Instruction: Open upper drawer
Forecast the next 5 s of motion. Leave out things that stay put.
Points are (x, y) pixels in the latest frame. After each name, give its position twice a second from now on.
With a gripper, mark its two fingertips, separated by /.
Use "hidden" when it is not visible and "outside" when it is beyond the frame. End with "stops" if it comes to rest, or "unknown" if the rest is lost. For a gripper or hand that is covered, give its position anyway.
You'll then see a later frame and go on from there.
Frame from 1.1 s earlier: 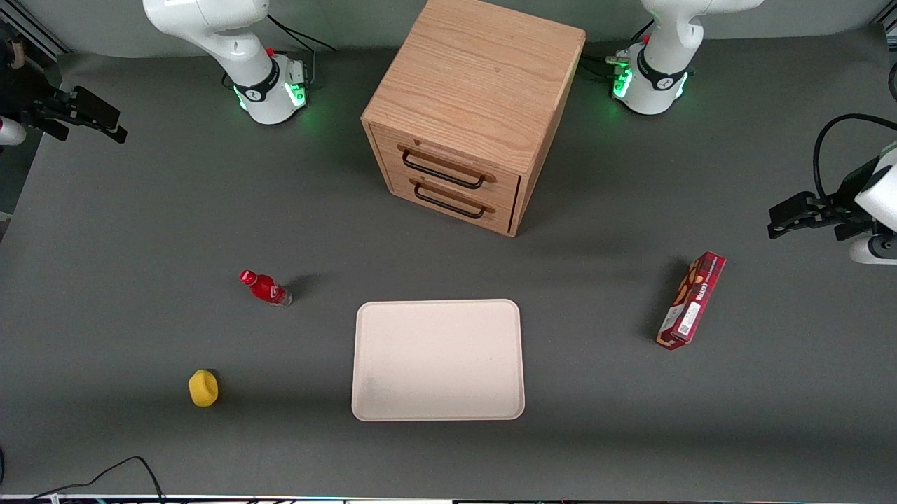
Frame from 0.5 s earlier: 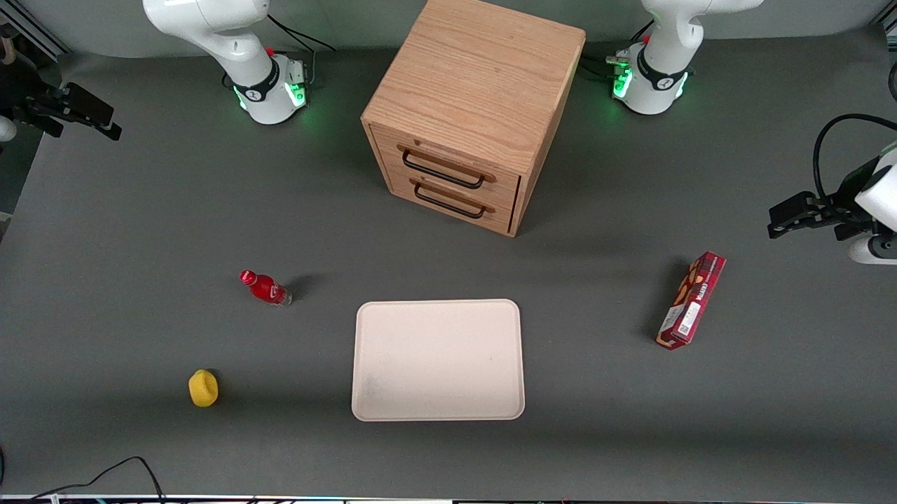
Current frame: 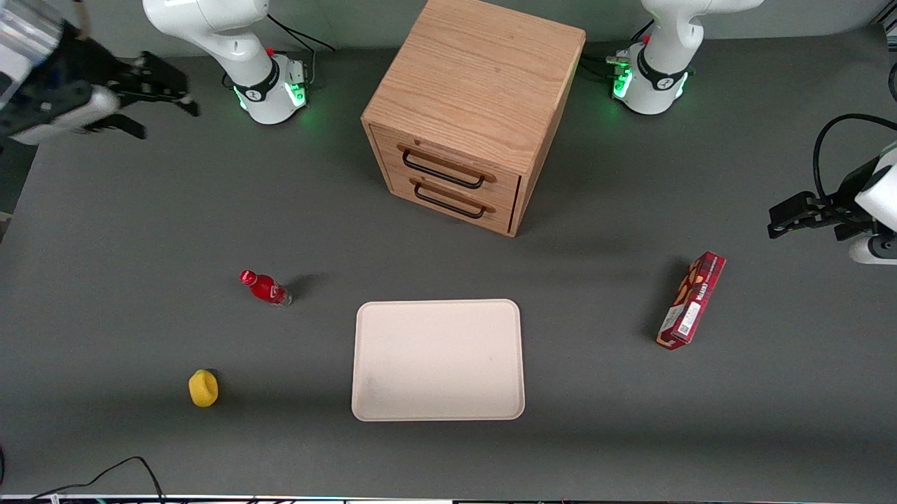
wooden upper drawer with black handle: (465, 113) (465, 113) (465, 113) (465, 113) (465, 113) (461, 123) (452, 145) (443, 167) (434, 187) (425, 208) (418, 222)
gripper: (146, 133)/(196, 112) (310, 152)/(342, 107) (393, 187)/(416, 147) (420, 204)/(442, 167) (430, 206)/(452, 170) (431, 212)/(452, 176) (414, 251)/(438, 216) (401, 272)/(426, 238) (384, 297)/(409, 262) (372, 316)/(397, 280) (353, 336)/(378, 300)

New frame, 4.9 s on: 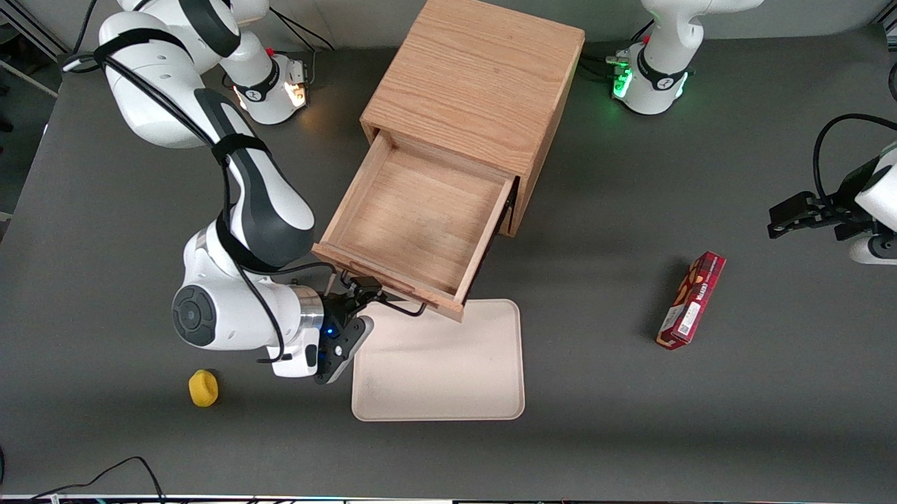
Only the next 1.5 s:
gripper: (358, 333)/(385, 298) (327, 328)/(355, 285) (239, 232)/(289, 193) (103, 145)/(163, 134)

